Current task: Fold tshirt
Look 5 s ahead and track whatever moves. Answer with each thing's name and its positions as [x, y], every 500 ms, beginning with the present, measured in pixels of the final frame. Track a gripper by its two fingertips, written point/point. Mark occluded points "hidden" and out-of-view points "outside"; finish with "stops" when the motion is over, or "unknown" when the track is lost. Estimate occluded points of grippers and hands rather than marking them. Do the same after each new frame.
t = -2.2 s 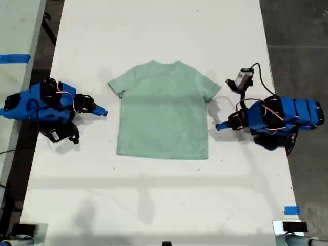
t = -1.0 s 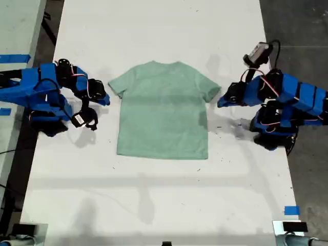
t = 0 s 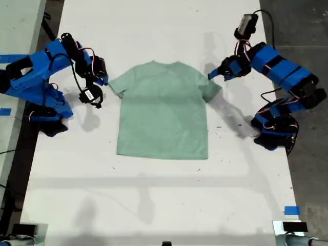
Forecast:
left gripper: [107, 84]/[102, 85] [107, 84]/[102, 85] [108, 84]/[103, 85] [108, 84]/[104, 85] [109, 85]/[104, 85] [115, 84]/[107, 85] [126, 81]/[113, 83] [134, 80]/[119, 82] [124, 77]/[118, 78] [137, 73]/[134, 73] [158, 72]/[148, 72]
right gripper: [209, 78]/[224, 80] [212, 84]/[220, 85] [215, 78]/[218, 78] [198, 76]/[205, 77] [166, 80]/[183, 84] [164, 80]/[182, 84] [180, 85]/[195, 89] [193, 90]/[205, 93] [195, 91]/[207, 94] [197, 92]/[208, 95] [199, 94]/[210, 96]

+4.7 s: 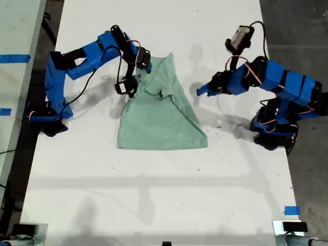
left gripper: [149, 72]/[146, 72] [164, 71]/[149, 71] [163, 73]/[140, 72] [147, 89]/[124, 89] [139, 108]/[117, 107] [139, 109]/[118, 108] [140, 109]/[119, 109] [140, 109]/[120, 109] [140, 109]/[120, 109] [142, 116]/[121, 115] [144, 127]/[124, 126]
right gripper: [197, 93]/[208, 95] [200, 94]/[211, 97] [201, 96]/[212, 98] [197, 103]/[213, 105] [197, 121]/[211, 120] [202, 128]/[207, 128] [197, 125]/[200, 125] [181, 125]/[183, 126] [164, 127]/[178, 127] [161, 127]/[183, 126] [173, 122]/[196, 122]

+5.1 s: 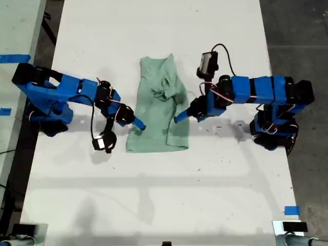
mint green t-shirt: [160, 107] [160, 107] [156, 107] [159, 105] [160, 105] [160, 105] [160, 105] [160, 105] [159, 105] [161, 112] [162, 114]
left gripper: [145, 128]/[124, 127] [139, 132]/[125, 130] [129, 129]/[126, 129] [147, 124]/[144, 124] [166, 130]/[151, 128] [160, 123]/[139, 119] [152, 127]/[129, 121] [153, 138]/[137, 135] [142, 137]/[139, 137] [141, 140]/[139, 140] [142, 131]/[140, 131]
right gripper: [175, 120]/[198, 121] [178, 117]/[200, 119] [180, 118]/[201, 120] [180, 118]/[201, 121] [180, 119]/[201, 122] [180, 120]/[201, 123] [175, 125]/[197, 126] [166, 140]/[181, 138] [171, 144]/[174, 143] [176, 150]/[179, 149] [177, 137]/[180, 137]

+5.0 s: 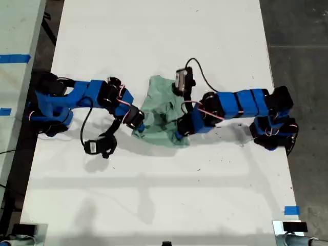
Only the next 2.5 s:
mint green t-shirt: [162, 114] [171, 88] stops
left gripper: [142, 131]/[140, 131] [150, 71]/[147, 72] [154, 75]/[144, 75] [146, 74]/[130, 71] [119, 105]/[116, 106] [110, 110]/[108, 111]
right gripper: [177, 137]/[180, 137] [191, 77]/[194, 78] [191, 82]/[201, 83] [198, 80]/[213, 83] [214, 114]/[216, 115] [214, 120]/[216, 122]

